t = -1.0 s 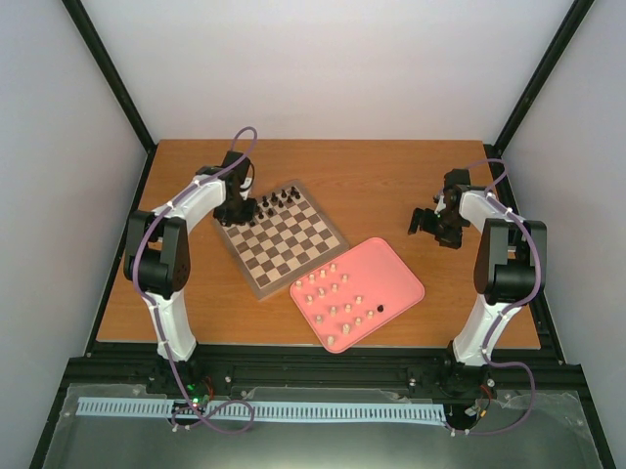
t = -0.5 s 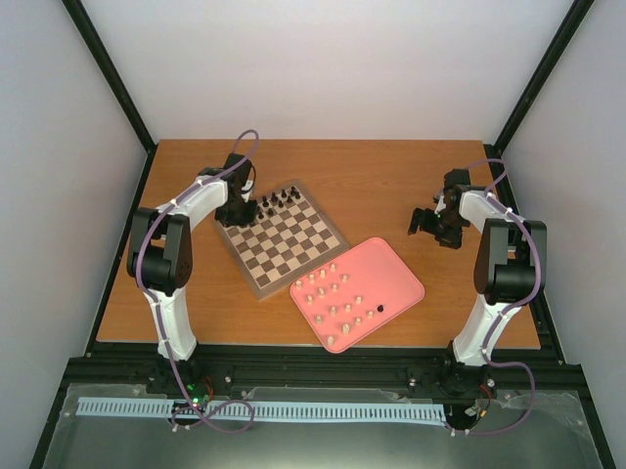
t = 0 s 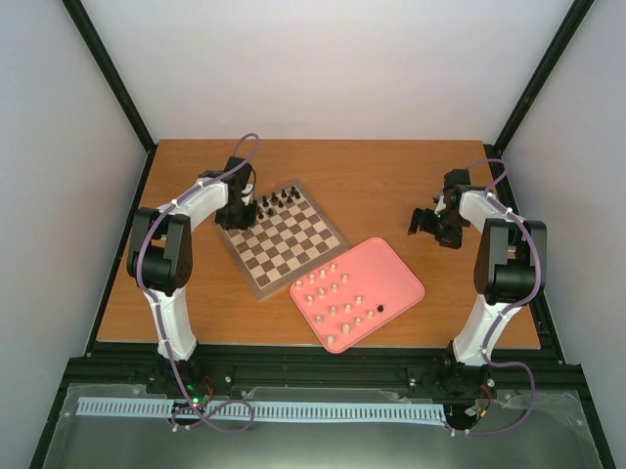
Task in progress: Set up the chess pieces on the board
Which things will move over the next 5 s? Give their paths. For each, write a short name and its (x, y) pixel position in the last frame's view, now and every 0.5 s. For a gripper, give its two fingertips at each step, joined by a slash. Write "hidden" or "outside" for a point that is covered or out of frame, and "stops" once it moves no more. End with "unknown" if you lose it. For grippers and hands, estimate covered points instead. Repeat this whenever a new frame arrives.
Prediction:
robot's left gripper: (240, 227)/(245, 228) (237, 229)/(246, 230) (236, 218)/(246, 220) (297, 225)/(314, 236) (364, 273)/(375, 291) (373, 295)/(381, 307) (382, 297)/(387, 306) (384, 303)/(388, 311) (384, 306)/(387, 311) (382, 308)/(385, 313) (382, 310)/(383, 312)

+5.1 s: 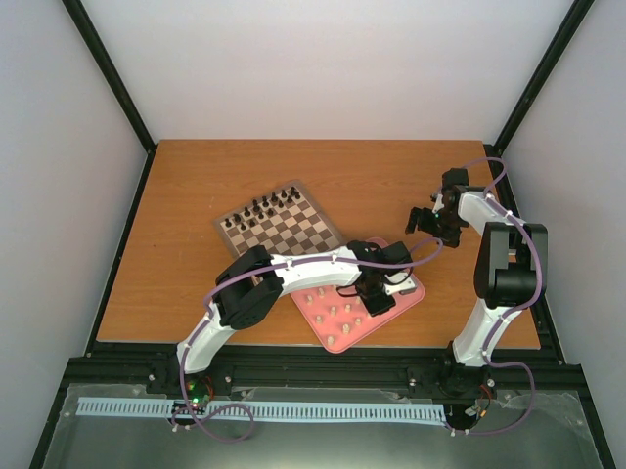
robot's left gripper: (381, 309)/(382, 311) (367, 232)/(369, 234) (252, 218)/(254, 219) (229, 228)/(231, 228) (230, 231)/(232, 231) (231, 231)/(233, 231) (232, 228)/(234, 229) (232, 231)/(234, 231) (230, 232)/(235, 232) (225, 229)/(237, 230) (208, 207)/(243, 207)

